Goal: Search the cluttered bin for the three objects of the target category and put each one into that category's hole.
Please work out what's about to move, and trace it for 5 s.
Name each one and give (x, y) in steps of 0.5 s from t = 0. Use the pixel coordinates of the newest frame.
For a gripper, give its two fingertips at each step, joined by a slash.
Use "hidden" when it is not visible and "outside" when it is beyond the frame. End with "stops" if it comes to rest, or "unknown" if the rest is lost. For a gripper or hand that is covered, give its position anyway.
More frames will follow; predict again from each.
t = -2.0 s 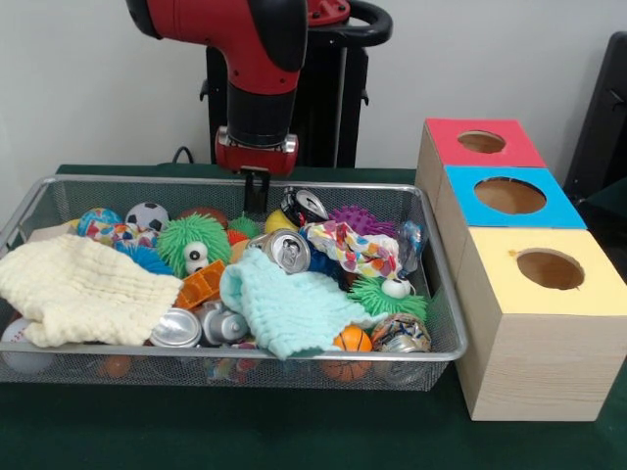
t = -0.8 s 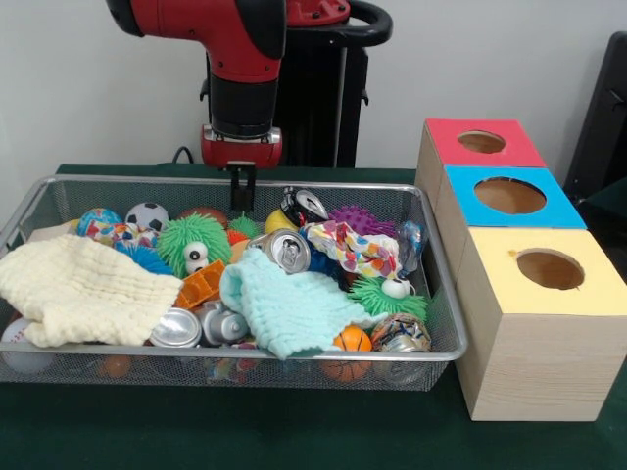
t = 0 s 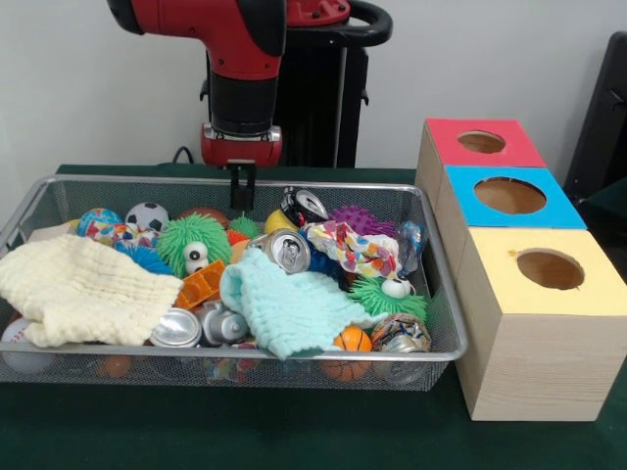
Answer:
gripper: (240, 208)/(240, 208) (239, 185)/(239, 185) (238, 161)/(238, 161) (241, 160)/(241, 160) (246, 163)/(246, 163) (253, 159)/(253, 159) (259, 142)/(259, 142) (265, 131)/(265, 131) (267, 132)/(267, 132) (264, 137)/(264, 137) (263, 152)/(263, 152)

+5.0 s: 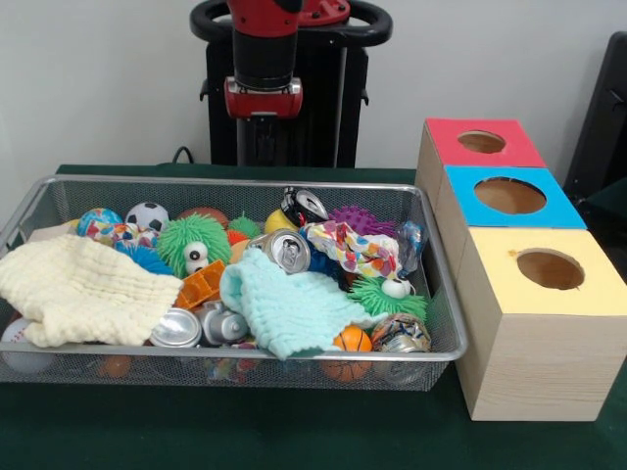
gripper: (264, 157)/(264, 157) (262, 171)/(262, 171) (263, 172)/(263, 172) (266, 165)/(266, 165) (264, 173)/(264, 173) (256, 191)/(256, 191) (265, 217)/(265, 217) (271, 241)/(271, 241) (266, 254)/(266, 254) stops

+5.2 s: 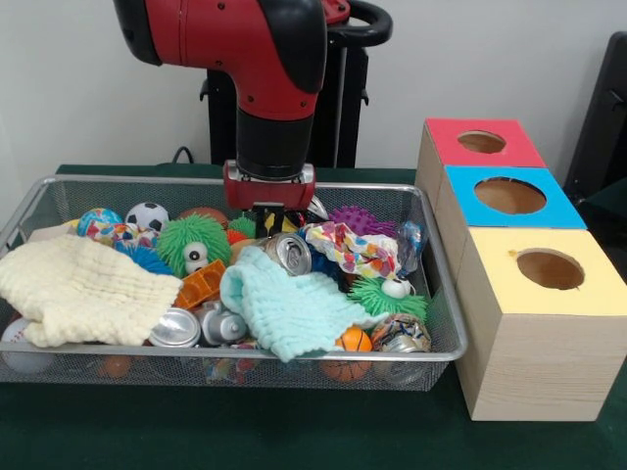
gripper: (264, 252)/(264, 252) (266, 250)/(266, 250) (265, 246)/(265, 246) (266, 231)/(266, 231) (261, 205)/(261, 205) (261, 196)/(261, 196) (260, 194)/(260, 194) (258, 202)/(258, 202) (252, 212)/(252, 212) stops

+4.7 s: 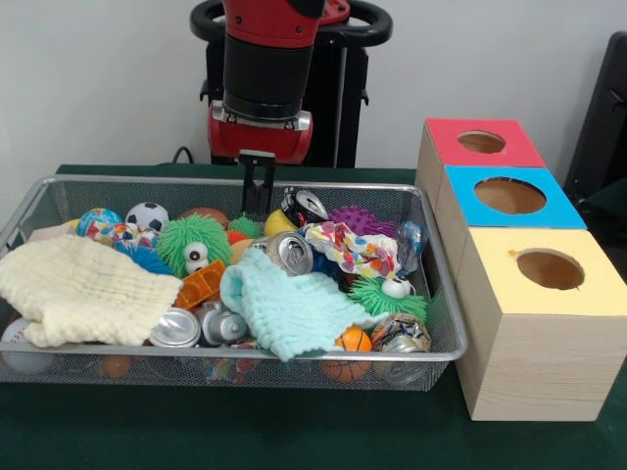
gripper: (251, 213)/(251, 213) (247, 218)/(247, 218) (244, 231)/(244, 231) (260, 231)/(260, 231) (279, 235)/(279, 235) (292, 239)/(292, 239) (291, 239)/(291, 239) (286, 236)/(286, 236) (274, 229)/(274, 229) stops

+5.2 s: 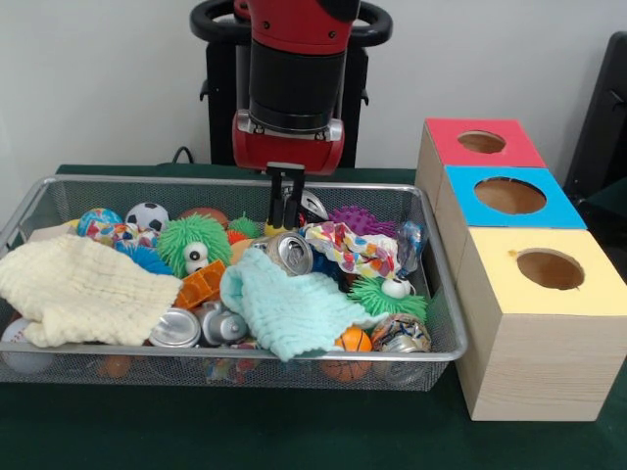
gripper: (278, 227)/(278, 227) (282, 227)/(282, 227) (282, 227)/(282, 227) (279, 228)/(279, 228) (271, 228)/(271, 228) (274, 223)/(274, 223) (274, 219)/(266, 219) (291, 217)/(255, 215) (292, 216)/(256, 214) (294, 217)/(258, 215) (306, 227)/(272, 226)

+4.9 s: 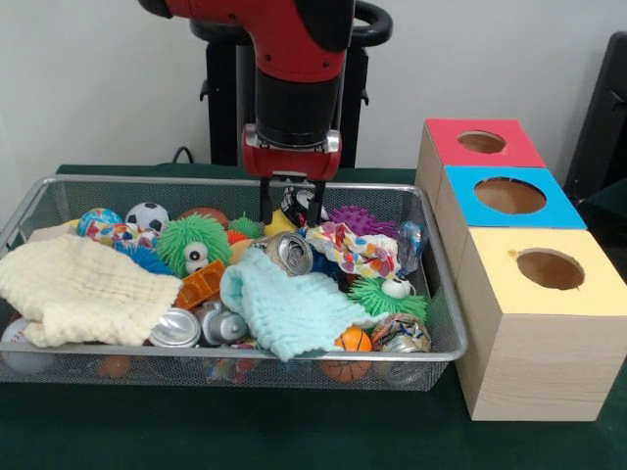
gripper: (304, 225)/(269, 223) (314, 235)/(280, 234) (312, 238)/(278, 238) (305, 240)/(272, 239) (296, 242)/(262, 241) (293, 246)/(259, 245) (292, 249)/(258, 248) (292, 250)/(258, 249) (291, 253)/(257, 252) stops

